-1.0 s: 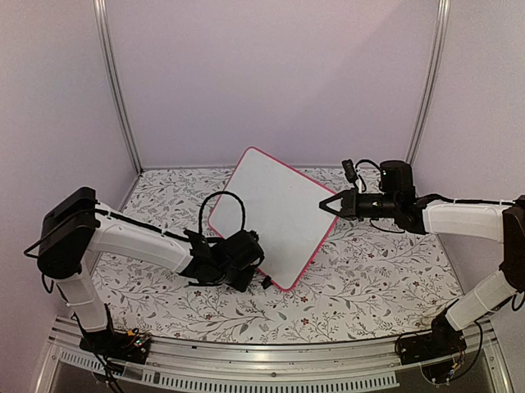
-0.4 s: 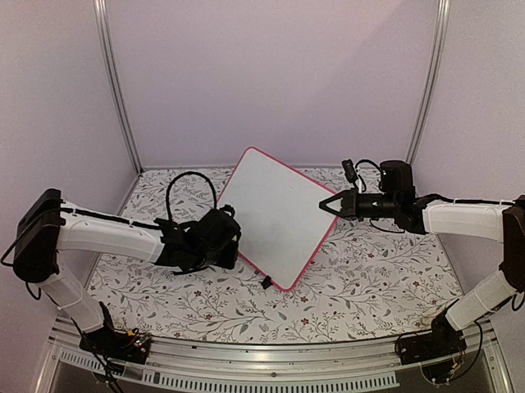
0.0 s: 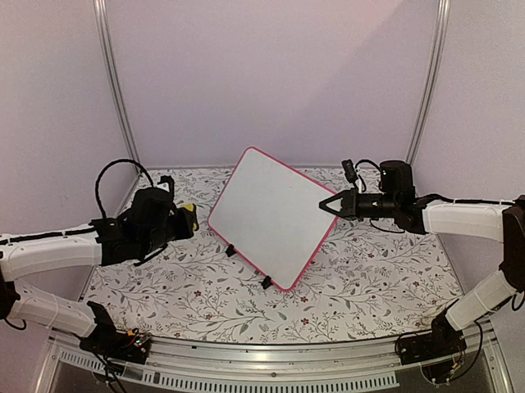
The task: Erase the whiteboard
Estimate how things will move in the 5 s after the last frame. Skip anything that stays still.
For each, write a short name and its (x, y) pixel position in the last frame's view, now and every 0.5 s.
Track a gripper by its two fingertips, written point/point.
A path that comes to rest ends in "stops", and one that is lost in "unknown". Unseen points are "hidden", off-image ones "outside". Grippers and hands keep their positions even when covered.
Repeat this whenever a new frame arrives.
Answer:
yellow and black eraser: (189, 218) (190, 230) (191, 234) (191, 235) (191, 235) (191, 236) (186, 240) (177, 248) (170, 248) (174, 248) (177, 250)
robot's left gripper: (187, 218)/(193, 216) (187, 230)/(193, 229) (188, 234)/(194, 233) (189, 233)/(194, 232) (189, 233)/(194, 232) (189, 234)/(194, 233) (184, 239)/(189, 238) (172, 248)/(177, 246) (166, 247)/(172, 245) (162, 250)/(178, 243) (163, 255)/(183, 247)
robot's right gripper: (320, 205)/(320, 205) (321, 205)/(321, 205) (323, 206)/(324, 206) (325, 206)/(325, 206) (323, 202)/(325, 203) (324, 199)/(328, 201) (328, 191)/(340, 194) (332, 189)/(345, 192) stops

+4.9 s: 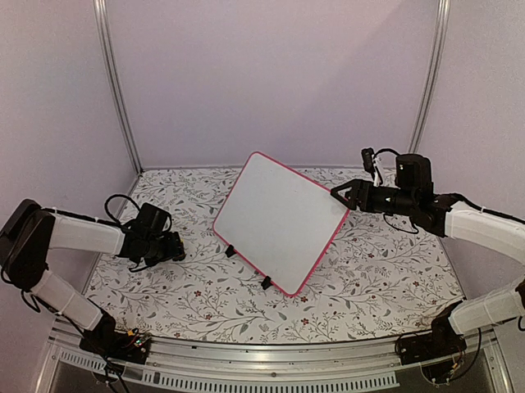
pink-framed whiteboard: (278, 219) (278, 219) (278, 219) (278, 219) (278, 219) (281, 217) (275, 205) (267, 191) (271, 184) stops
robot's left gripper: (163, 255)/(183, 248) (164, 232)/(188, 222) (212, 236)/(235, 242) (216, 248)/(235, 256) (221, 250)/(236, 256) (232, 249)/(234, 250) (231, 248)/(233, 249) (239, 238)/(242, 238) (249, 240)/(260, 239) (244, 243)/(276, 244) (229, 232)/(263, 233)
robot's right gripper: (332, 191)/(345, 194) (332, 192)/(345, 195) (333, 192)/(346, 195) (354, 185)/(369, 191) (356, 186)/(371, 193) (357, 185)/(372, 193) (358, 185)/(373, 193) (360, 184)/(375, 192) (361, 184)/(377, 194) (359, 184)/(379, 197) (355, 183)/(373, 195)

